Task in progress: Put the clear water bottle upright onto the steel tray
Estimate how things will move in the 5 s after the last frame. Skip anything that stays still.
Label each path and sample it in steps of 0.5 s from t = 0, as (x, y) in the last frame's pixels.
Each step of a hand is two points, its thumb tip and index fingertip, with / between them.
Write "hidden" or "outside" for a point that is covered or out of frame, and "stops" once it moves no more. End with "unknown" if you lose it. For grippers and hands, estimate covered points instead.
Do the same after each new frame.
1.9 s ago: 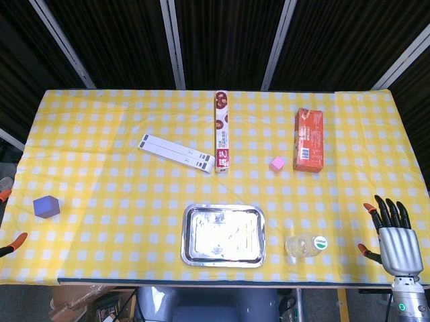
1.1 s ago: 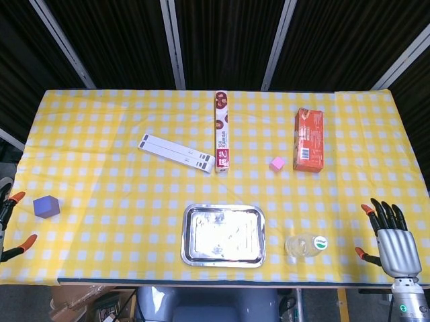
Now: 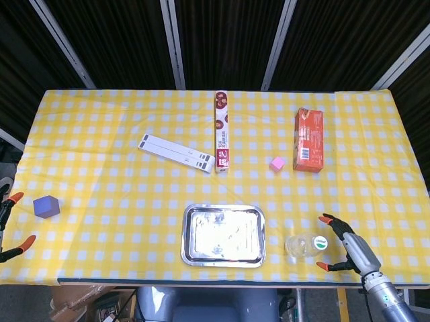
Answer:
clear water bottle: (304, 246) (304, 246) (300, 243) (302, 237) (277, 232) (266, 221) (278, 203) (278, 214) (281, 213) (285, 213) (262, 232)
right robot hand: (316, 263)/(318, 217) (295, 263)/(298, 217) (282, 255)/(283, 231) (285, 240)/(286, 232) (259, 237)/(261, 228) (247, 228)/(249, 218) (255, 210)/(257, 197) (259, 221)/(261, 211) (260, 221)/(262, 208) (263, 219)/(266, 207) (244, 239)/(246, 229)

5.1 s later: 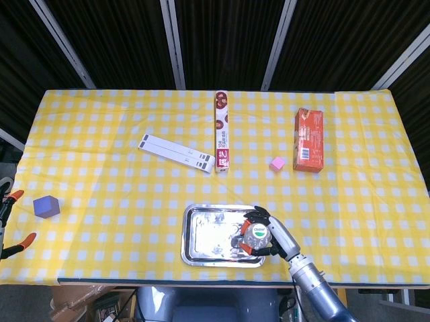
clear water bottle: (256, 237) (282, 226) (302, 223) (260, 228) (275, 222) (323, 220) (254, 235) (224, 241) (226, 227) (227, 229) (226, 233)
left robot hand: (36, 233)/(24, 191) (37, 233)/(25, 191) (40, 233)/(28, 191) (35, 232)/(22, 189) (32, 231)/(18, 188) (33, 232)/(19, 189) (29, 231)/(12, 187) (27, 229)/(10, 186) stops
right robot hand: (239, 243)/(241, 234) (263, 231)/(266, 222) (282, 229)/(285, 219) (243, 234)/(245, 224) (257, 227)/(259, 218) (305, 222)/(308, 213) (239, 243)/(241, 232) (210, 248)/(211, 237) (210, 231)/(213, 222) (212, 233)/(214, 224) (210, 237)/(212, 228)

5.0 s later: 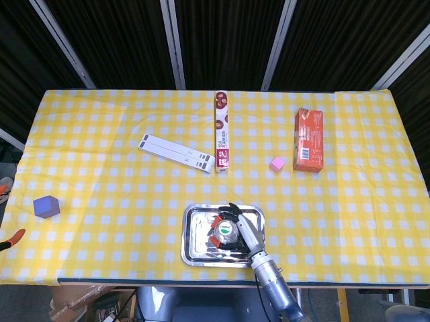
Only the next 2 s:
left robot hand: (25, 229)/(7, 186) (27, 230)/(11, 187) (28, 231)/(11, 187) (28, 231)/(12, 187) (31, 231)/(16, 188)
right robot hand: (210, 237)/(212, 228) (211, 248)/(212, 212) (247, 247)/(248, 207) (286, 256)/(283, 215) (305, 253)/(302, 211)

